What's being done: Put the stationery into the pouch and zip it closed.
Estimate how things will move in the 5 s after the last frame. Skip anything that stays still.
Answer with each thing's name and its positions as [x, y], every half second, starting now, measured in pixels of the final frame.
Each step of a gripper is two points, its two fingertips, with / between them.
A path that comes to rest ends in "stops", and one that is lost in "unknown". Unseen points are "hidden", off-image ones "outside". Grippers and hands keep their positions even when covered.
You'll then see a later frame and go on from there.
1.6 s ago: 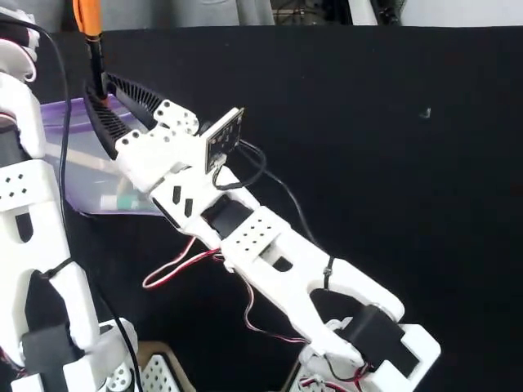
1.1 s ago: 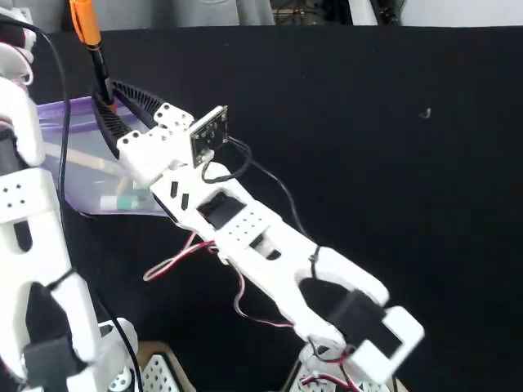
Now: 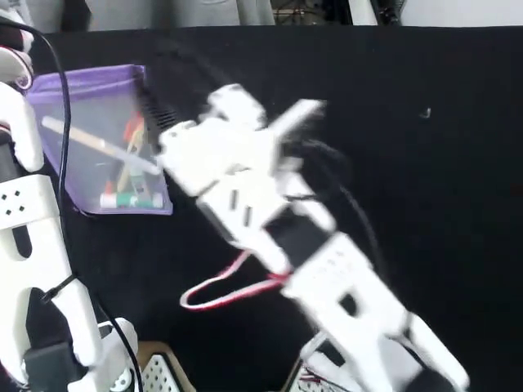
purple mesh zipper pouch: [101, 142] [123, 144] [144, 147] [154, 155] [167, 167] [199, 181] [212, 187] [212, 188] [212, 188] [212, 188] [223, 196]
orange and black marker: [123, 155] [137, 146] [152, 137] hidden hidden [187, 180] [195, 184] [195, 184] [195, 184] [195, 183] [209, 189]
white pen: [101, 145] [126, 150] [152, 154] hidden hidden hidden hidden hidden hidden hidden hidden
cream pen: [131, 159] [143, 154] [156, 148] hidden hidden hidden [188, 196] stops
green and white glue stick: [131, 200] [146, 200] [160, 200] [163, 204] [163, 208] hidden [196, 220] [196, 220] [196, 220] [197, 222] [200, 229]
right gripper: [136, 80]/[170, 47] [253, 92]/[294, 70] [370, 105]/[419, 92] [329, 156]/[382, 129] [252, 205]/[304, 162] [205, 205]/[249, 161] [241, 197]/[295, 161] [230, 194]/[284, 163] [221, 180]/[268, 150] [210, 164]/[250, 138] [227, 148]/[249, 139]

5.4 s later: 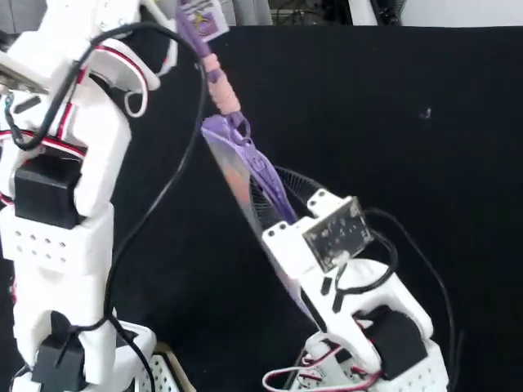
purple mesh zipper pouch: [263, 214] [253, 212] [242, 211] [232, 209] [224, 185] [214, 165] [212, 166] [253, 179] [235, 214] [232, 197] [208, 177]
orange and black marker: [260, 220] [250, 216] [241, 211] [231, 206] [224, 184] [213, 168] [207, 175] [243, 199] [234, 230] [237, 212] [215, 192]
white pen: hidden hidden hidden [239, 208] hidden hidden hidden [245, 208] [229, 235] [231, 212] hidden
cream pen: hidden hidden hidden [239, 204] hidden hidden hidden [236, 198] [224, 219] [225, 205] [217, 204]
green and white glue stick: hidden hidden hidden [266, 265] [234, 243] [203, 223] [184, 214] [203, 195] [213, 194] [215, 186] hidden
left gripper: outside outside outside outside outside outside outside [244, 0]/[260, 2] [239, 1]/[257, 8] [217, 0]/[237, 0] outside
right gripper: [251, 176]/[270, 167] [261, 180]/[277, 171] [272, 183]/[284, 176] [283, 187]/[292, 180] [292, 182]/[322, 168] [300, 179]/[346, 158] [303, 180]/[348, 159] [304, 180]/[349, 157] [284, 186]/[332, 154] [277, 198]/[321, 167] [271, 197]/[312, 166]

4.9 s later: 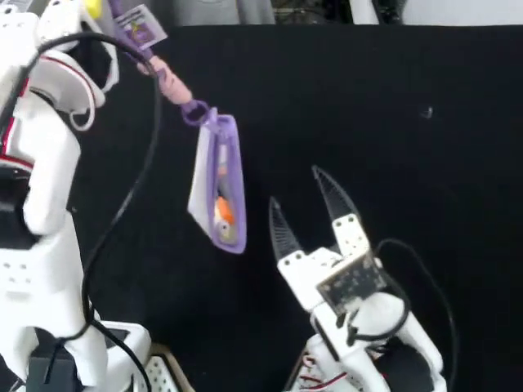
purple mesh zipper pouch: [218, 182] [166, 154] [139, 151] [149, 187] [159, 216] [176, 212] [190, 181] [201, 194] [206, 200] [217, 206] [206, 204]
orange and black marker: [223, 196] [181, 176] [156, 174] [156, 201] [157, 225] [176, 219] [190, 194] [191, 198] [193, 201] hidden hidden
white pen: hidden hidden hidden hidden hidden hidden [168, 199] [178, 207] [182, 212] hidden hidden
cream pen: [217, 204] hidden hidden hidden hidden hidden [166, 194] [177, 204] [181, 209] hidden hidden
green and white glue stick: hidden hidden [178, 186] hidden hidden [155, 247] [190, 222] [192, 227] [195, 232] [203, 238] [192, 236]
left gripper: outside outside outside outside [106, 49]/[125, 53] [199, 0]/[216, 0] [185, 0]/[201, 0] [235, 0]/[252, 0] [248, 0]/[265, 0] [293, 11]/[313, 24] [268, 14]/[289, 27]
right gripper: [272, 197]/[314, 166] [265, 195]/[304, 166] [252, 202]/[288, 172] [229, 220]/[261, 184] [210, 237]/[239, 195] [209, 241]/[238, 196] [229, 219]/[261, 183] [230, 212]/[264, 176] [222, 197]/[260, 163] [212, 197]/[257, 165] [221, 193]/[247, 162]

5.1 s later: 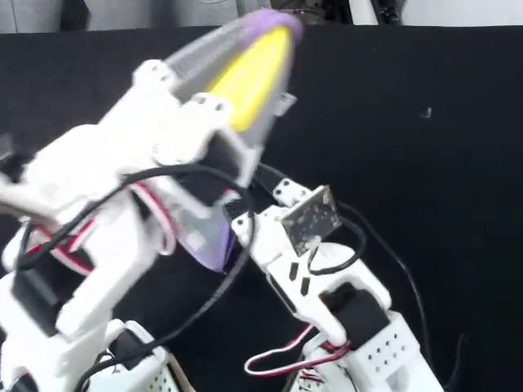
purple mesh zipper pouch: [204, 204] [200, 196] [110, 225] [131, 214] [153, 202] [204, 222] [210, 222] [227, 222] [224, 222] [230, 220] [237, 223]
orange and black marker: hidden [204, 208] [116, 222] [137, 210] [158, 198] [195, 219] [196, 219] [205, 221] [204, 223] [207, 221] [211, 223]
white pen: hidden [193, 212] [110, 216] [135, 216] [160, 217] [204, 225] [212, 227] [232, 228] [229, 227] [236, 226] [241, 230]
cream pen: hidden [195, 209] [114, 219] [142, 204] [169, 189] hidden hidden hidden hidden [206, 209] [212, 211]
green and white glue stick: [190, 235] [199, 242] [177, 232] [173, 240] [168, 248] [208, 265] [219, 263] [225, 264] [223, 264] [227, 261] [229, 263]
left gripper: [263, 15]/[284, 27] [82, 0]/[100, 0] outside outside [67, 0]/[93, 0] [181, 0]/[206, 0] [196, 0]/[220, 0] [218, 0]/[238, 0] [226, 0]/[246, 0] [224, 0]/[244, 0] [198, 8]/[218, 9]
right gripper: [222, 192]/[245, 162] [226, 195]/[243, 181] [229, 214]/[235, 208] [229, 212]/[246, 194] [229, 211]/[257, 180] [251, 197]/[286, 167] [250, 190]/[308, 155] [267, 213]/[333, 170] [261, 235]/[322, 184] [258, 242]/[319, 191] [257, 238]/[305, 200]

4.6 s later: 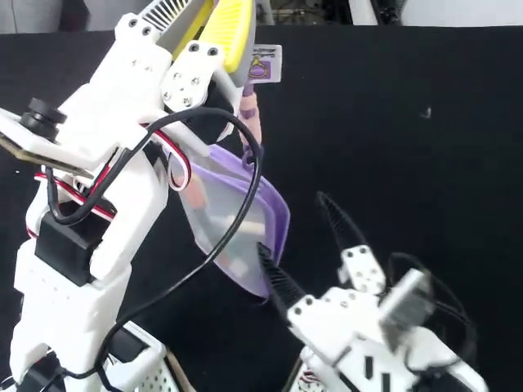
purple mesh zipper pouch: [232, 219] [238, 224] [244, 230] [245, 232] [239, 229] [232, 226] [228, 224] [223, 221] [219, 219] [217, 219] [216, 216]
orange and black marker: [208, 220] [212, 223] [217, 226] [219, 228] [216, 229] [213, 229] [211, 229] [209, 229] [207, 229] stops
white pen: [239, 225] [242, 231] [246, 236] [246, 239] [242, 238] [238, 237] [236, 237] [232, 236] [228, 234] [227, 233] [227, 230]
cream pen: [206, 209] [213, 211] [221, 213] [224, 215] [220, 219] [216, 223] [213, 225] [211, 224] [209, 222] [208, 222] [205, 218]
green and white glue stick: [228, 260] [229, 264] [230, 268] [231, 270] [232, 268] [234, 267] [234, 266] [232, 264] [230, 263] stops
left gripper: [223, 0]/[244, 0] [192, 9]/[211, 12] [161, 19]/[179, 23] [135, 29]/[152, 35] [117, 39]/[133, 46] [99, 49]/[115, 58] [77, 51]/[91, 60] [52, 49]/[67, 57] [36, 52]/[50, 58] [14, 52]/[26, 57] [7, 57]/[16, 61]
right gripper: [258, 243]/[319, 193] [257, 237]/[301, 202] [256, 232]/[284, 210] [255, 230]/[273, 217] [252, 233]/[270, 219] [249, 236]/[267, 222] stops

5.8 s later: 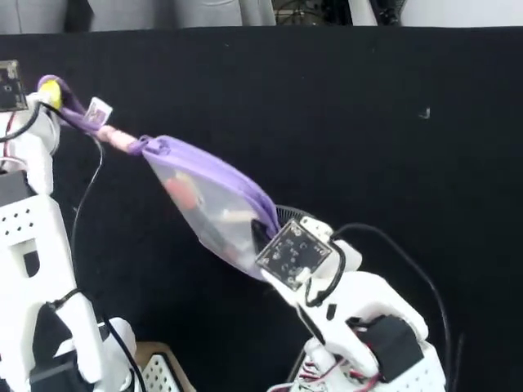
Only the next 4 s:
purple mesh zipper pouch: [216, 206] [216, 177] [231, 171] [248, 171] [265, 171] stops
orange and black marker: [202, 217] [203, 188] [222, 178] [244, 173] [267, 168] [271, 167] stops
white pen: [232, 216] [220, 194] [228, 184] [240, 177] [253, 170] stops
cream pen: [199, 206] [202, 176] [215, 171] [230, 171] [245, 172] stops
green and white glue stick: [229, 250] [222, 242] [230, 236] [241, 230] [252, 225] stops
left gripper: [34, 83]/[49, 82] [77, 123]/[109, 117] [86, 147]/[121, 139] [86, 167]/[121, 158] [86, 188]/[121, 177] [85, 197]/[105, 192] [92, 210]/[100, 209] [96, 228]/[104, 226] [80, 235]/[87, 234]
right gripper: [252, 220]/[270, 206] [229, 190]/[245, 177] [233, 188]/[264, 165] [245, 192]/[294, 156] [256, 197]/[323, 147] [302, 191]/[370, 146] [336, 201]/[384, 174] [338, 223]/[355, 217] [336, 225]/[344, 222]

